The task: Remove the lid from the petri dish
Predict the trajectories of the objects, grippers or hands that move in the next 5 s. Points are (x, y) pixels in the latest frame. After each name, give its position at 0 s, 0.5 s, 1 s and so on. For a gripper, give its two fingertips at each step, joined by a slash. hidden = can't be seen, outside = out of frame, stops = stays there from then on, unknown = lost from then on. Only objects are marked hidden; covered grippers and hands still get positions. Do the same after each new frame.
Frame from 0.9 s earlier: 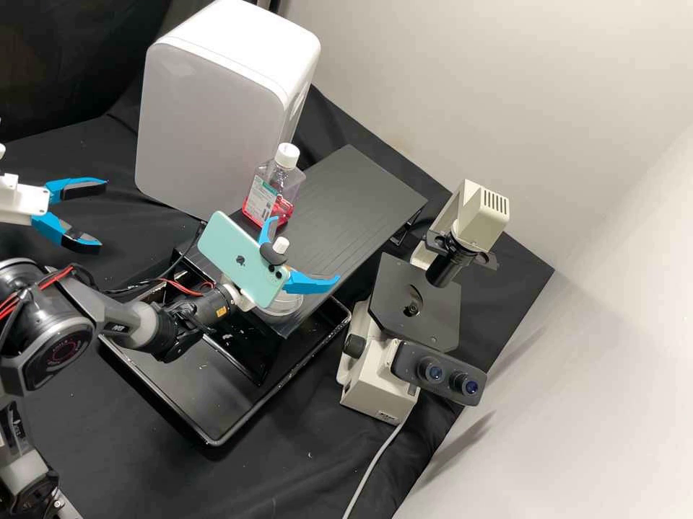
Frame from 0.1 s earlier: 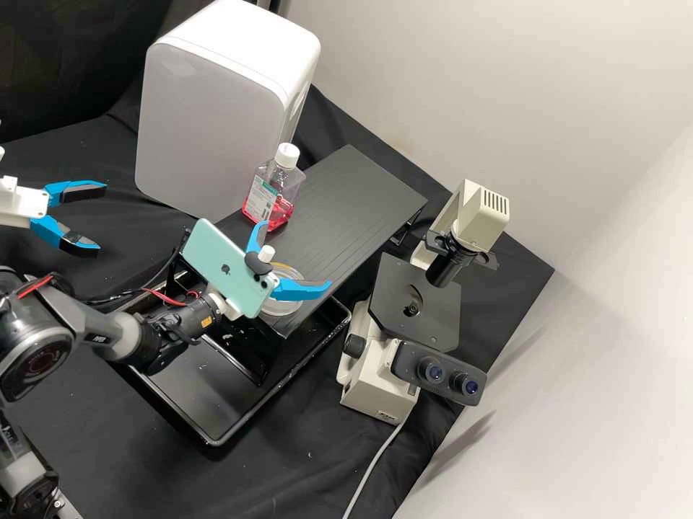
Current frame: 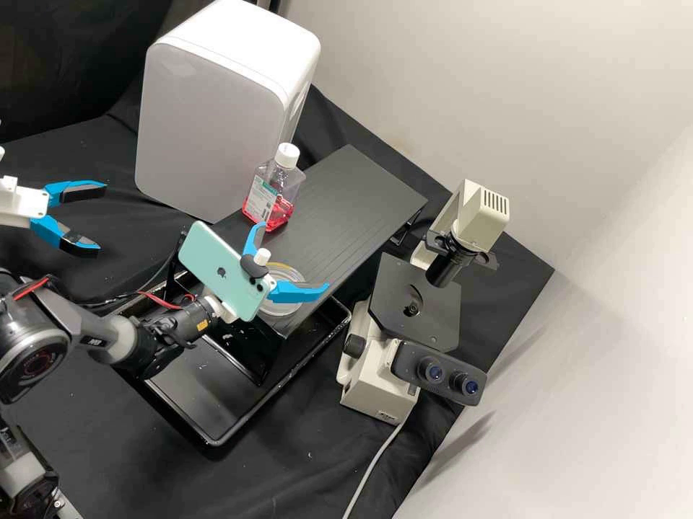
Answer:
robot's right gripper: (324, 290)/(262, 227) (306, 319)/(245, 256) (310, 317)/(249, 256) (319, 310)/(259, 252) (321, 311)/(262, 253) (317, 305)/(270, 259) (317, 306)/(270, 258) (317, 305)/(270, 257) (294, 266)/(240, 220) (281, 275)/(228, 231) (280, 274)/(226, 230)

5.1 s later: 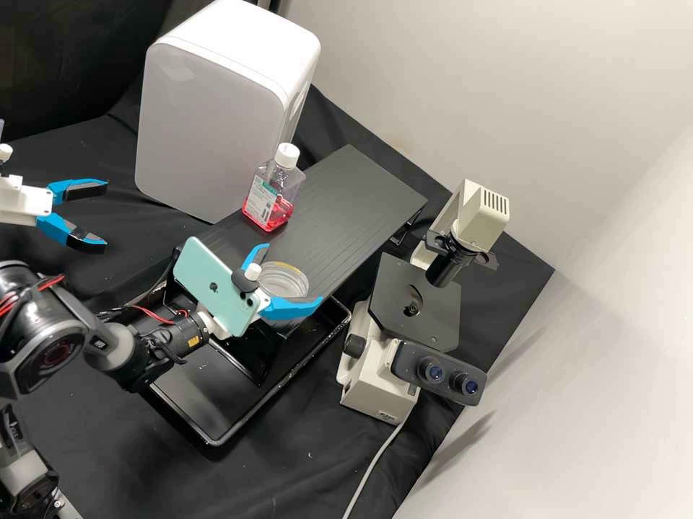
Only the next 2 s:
clear petri dish lid: (281, 281) (261, 250) (252, 253) (245, 261) (244, 259)
robot's right gripper: (316, 303)/(269, 254) (293, 267)/(239, 221) (281, 275)/(228, 231) (280, 274)/(226, 230) (283, 280)/(215, 227)

